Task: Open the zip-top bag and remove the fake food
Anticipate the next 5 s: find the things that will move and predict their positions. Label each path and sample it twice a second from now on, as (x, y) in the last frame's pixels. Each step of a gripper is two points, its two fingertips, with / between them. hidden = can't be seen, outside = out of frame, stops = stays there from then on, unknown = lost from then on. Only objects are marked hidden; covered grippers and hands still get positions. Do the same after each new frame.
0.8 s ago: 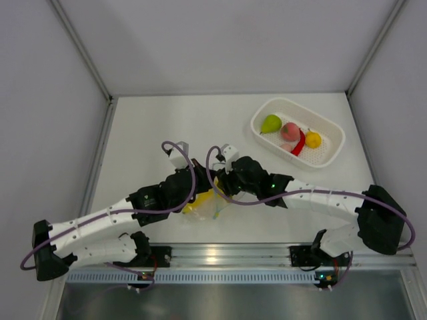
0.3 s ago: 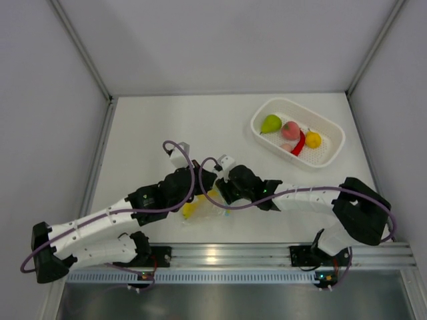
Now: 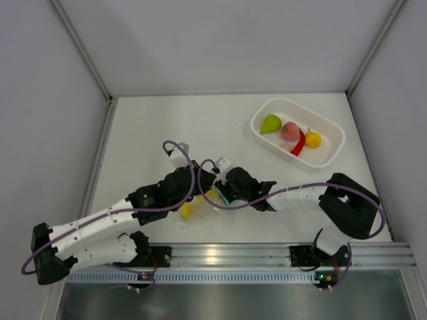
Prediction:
clear zip-top bag: (204, 202) (203, 202) (202, 203) (196, 198) (181, 188) (172, 176) (167, 159) (167, 150) stops
yellow banana bunch: (200, 200) (203, 197) (207, 195) (223, 175) (270, 138) (302, 129) (310, 133) stops
round yellow fruit: (313, 139) (313, 139) (313, 139) (313, 139) hidden (308, 143) (306, 146) stops
robot's left gripper: (214, 175)/(214, 175) (214, 174)/(214, 174) (214, 175)/(214, 175) (211, 176)/(211, 176) (186, 168)/(186, 168) (178, 159)/(178, 159) (161, 145)/(161, 145) (168, 131)/(173, 131) (147, 128)/(173, 121) (113, 158)/(140, 151) (114, 169)/(142, 164)
robot's right gripper: (219, 196)/(226, 189) (223, 192)/(226, 188) (228, 189)/(231, 186) (250, 182)/(254, 179) (295, 154)/(300, 154) (320, 141)/(327, 144) (310, 123)/(332, 133) (287, 143)/(311, 146) (299, 151)/(326, 152) (312, 160)/(342, 159) (313, 167)/(343, 167)

